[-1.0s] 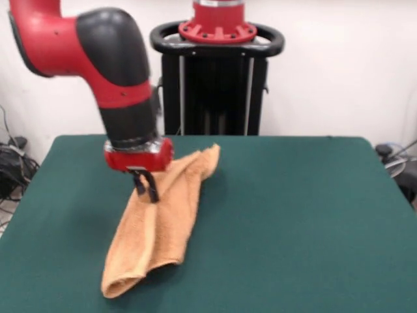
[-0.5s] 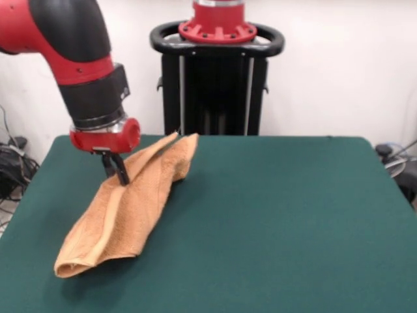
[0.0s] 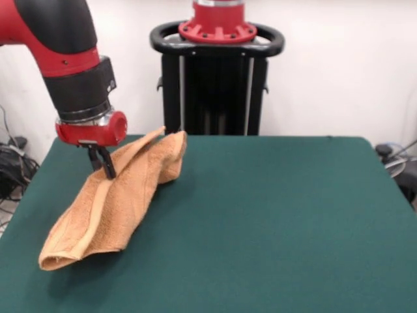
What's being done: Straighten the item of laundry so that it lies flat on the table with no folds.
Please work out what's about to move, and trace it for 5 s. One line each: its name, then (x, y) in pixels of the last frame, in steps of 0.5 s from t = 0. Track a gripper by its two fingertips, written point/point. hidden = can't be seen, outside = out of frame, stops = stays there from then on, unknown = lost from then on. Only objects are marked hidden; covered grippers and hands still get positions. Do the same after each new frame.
orange towel: (116, 199) (85, 193) (83, 186) (116, 175) (182, 186) (219, 214) (235, 228) (239, 230) (242, 233) (242, 233) (238, 233)
gripper: (110, 176)/(110, 176) (80, 147)/(80, 147) (65, 116)/(65, 116) (131, 99)/(131, 99) (208, 106)/(207, 106) (280, 158)/(280, 158) (304, 188)/(290, 186) (307, 193)/(285, 190) (297, 195)/(276, 193) (272, 210)/(251, 204) (242, 215)/(224, 208)

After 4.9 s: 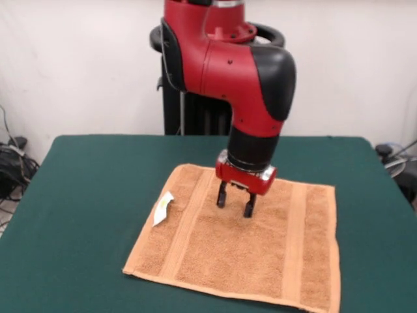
orange towel: (239, 233) (224, 238) (177, 250) (143, 250) (142, 250) (142, 249) (142, 249) (143, 247) (144, 245) (146, 238) (149, 218)
gripper: (244, 215)/(225, 207) (232, 217)/(213, 211) (181, 227)/(161, 220) (150, 229)/(132, 222) (150, 228)/(132, 222) (150, 227)/(132, 222) (150, 227)/(132, 222) (151, 225)/(133, 220) (152, 223)/(134, 218) (153, 219)/(135, 213) (158, 199)/(141, 194)

